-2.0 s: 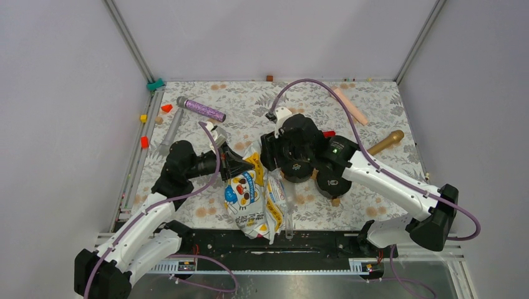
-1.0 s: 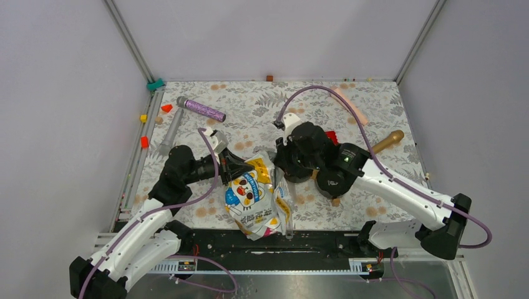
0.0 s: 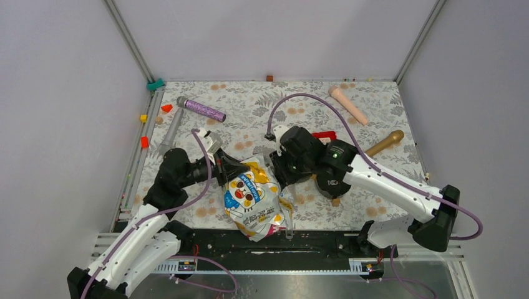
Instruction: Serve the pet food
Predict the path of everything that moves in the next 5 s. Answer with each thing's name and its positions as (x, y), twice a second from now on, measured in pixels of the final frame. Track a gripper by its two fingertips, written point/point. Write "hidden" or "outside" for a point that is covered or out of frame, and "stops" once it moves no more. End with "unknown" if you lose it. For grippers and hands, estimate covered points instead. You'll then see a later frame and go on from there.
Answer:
printed pet food bag: (256, 198) (258, 194) (259, 189) (260, 188) (261, 188) (260, 186) (256, 183) (252, 180) (247, 172) stops
robot's left gripper: (250, 166)/(250, 166) (244, 152)/(248, 158) (243, 154)/(259, 158) (260, 171)/(278, 173) (264, 176)/(277, 177) (270, 181)/(270, 181) (228, 169)/(229, 169) (212, 152)/(213, 152) (203, 146)/(204, 146) (199, 149)/(226, 143) (190, 163)/(214, 158)
robot's right gripper: (277, 180)/(280, 177) (289, 169)/(289, 169) (271, 175)/(271, 175) (273, 176)/(273, 176) (278, 176)/(278, 176) (283, 172)/(283, 172) (302, 161)/(302, 161) (281, 155)/(281, 155) (267, 142)/(267, 142) (271, 158)/(290, 147) (293, 180)/(314, 175)

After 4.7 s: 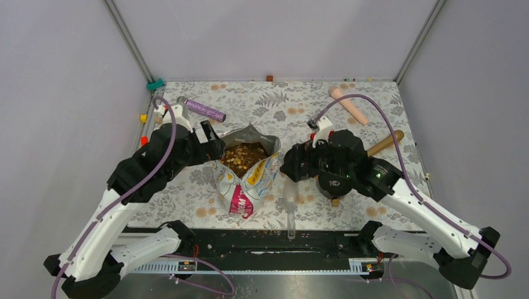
clear plastic scoop: (290, 204) (290, 204) (290, 204) (290, 204) (291, 204) (294, 202) (297, 197) (290, 202) (286, 198) (282, 194) (275, 191)
robot's left gripper: (197, 148)/(223, 143) (183, 176)/(206, 169) (179, 190)/(201, 180) (181, 194)/(202, 183) (182, 195)/(202, 185) (183, 195)/(202, 185) (207, 176)/(225, 174) (231, 162)/(244, 175) (249, 162)/(255, 182) (267, 173)/(269, 184) (264, 175)/(264, 176)
robot's right gripper: (281, 167)/(300, 158) (295, 192)/(316, 188) (286, 201)/(308, 198) (281, 200)/(303, 197) (283, 197)/(299, 195) (282, 191)/(298, 189) (286, 188)/(296, 186) (275, 192)/(276, 192) (269, 184)/(266, 190) (265, 181)/(263, 188) (265, 182)/(265, 189)

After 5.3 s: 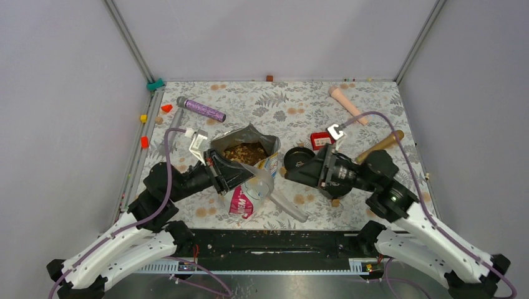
clear plastic scoop: (271, 190) (256, 156) (255, 153) (255, 152) (254, 151) (253, 152) (253, 153) (253, 153) (254, 153) (255, 154) (266, 154)
robot's left gripper: (257, 170)/(257, 170) (239, 147)/(240, 147) (241, 147)/(241, 146) (242, 149)/(243, 148) (242, 148)/(243, 147) (240, 149)/(241, 148) (239, 152)/(239, 151) (240, 152)/(241, 151) (241, 152)/(242, 151) (243, 154)/(244, 153) (228, 158)/(241, 146)
robot's right gripper: (285, 174)/(286, 173) (306, 170)/(312, 166) (284, 164)/(289, 161) (281, 158)/(283, 156) (277, 159)/(278, 158) (279, 158)/(280, 157) (279, 159)/(280, 158) (279, 159)/(280, 159) (277, 156)/(278, 156) (277, 156)/(277, 156) (290, 156)/(290, 156)

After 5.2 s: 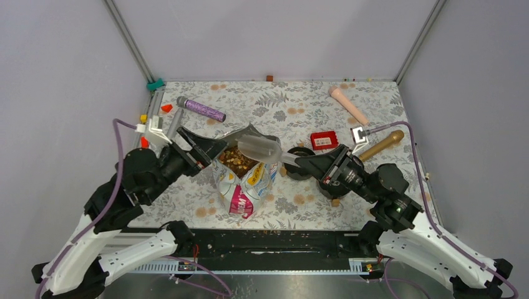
robot's left gripper: (214, 152)/(229, 141) (203, 153)/(230, 145) (205, 149)/(222, 146) (225, 148)/(225, 148) (226, 150)/(226, 150) (225, 151)/(225, 151) (228, 152)/(228, 152) stops
robot's right gripper: (295, 158)/(295, 158) (297, 155)/(300, 155) (288, 149)/(293, 149) (276, 145)/(282, 144) (264, 155)/(270, 154) (262, 161)/(266, 162) (274, 158)/(276, 160) (281, 157)/(282, 160) (288, 157)/(288, 160) (290, 160)/(292, 163) (289, 165)/(292, 167)

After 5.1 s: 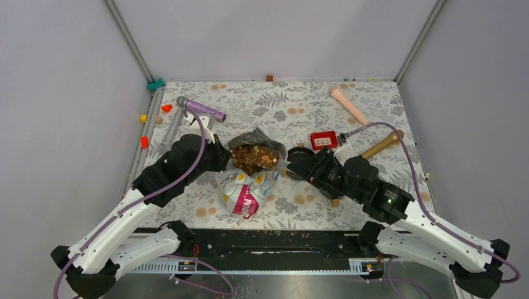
clear plastic scoop: (278, 162) (280, 164) (287, 161) (302, 159) (323, 163) (323, 175) (321, 177) (320, 174) (319, 171) (319, 168) (317, 164)
robot's right gripper: (289, 165)/(291, 167) (292, 168)/(292, 170) (302, 168)/(301, 170) (320, 163)/(319, 164) (333, 169)/(333, 171) (330, 181)/(332, 184) (328, 181)/(330, 184) (324, 178)/(327, 181) (321, 172)/(325, 175) (322, 170)/(326, 173) (317, 166)/(322, 168)

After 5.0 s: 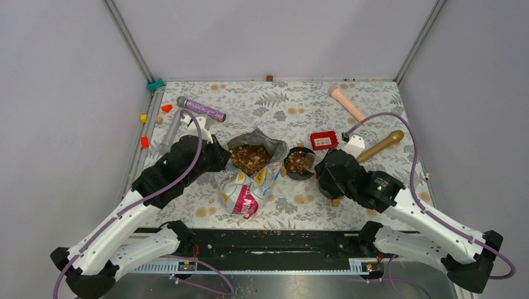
clear plastic scoop: (317, 164) (322, 164) (320, 157) (287, 155) (272, 154) (269, 154) (266, 155) (272, 159) (276, 163) (283, 166) (270, 165)
robot's right gripper: (317, 167)/(322, 168) (320, 168)/(326, 168) (333, 162)/(338, 162) (288, 156)/(294, 155) (271, 158)/(276, 156) (263, 168)/(268, 169) (276, 162)/(278, 164) (279, 167)/(282, 169) (288, 169)/(291, 170) (291, 175)/(293, 177) (279, 174)/(280, 176)

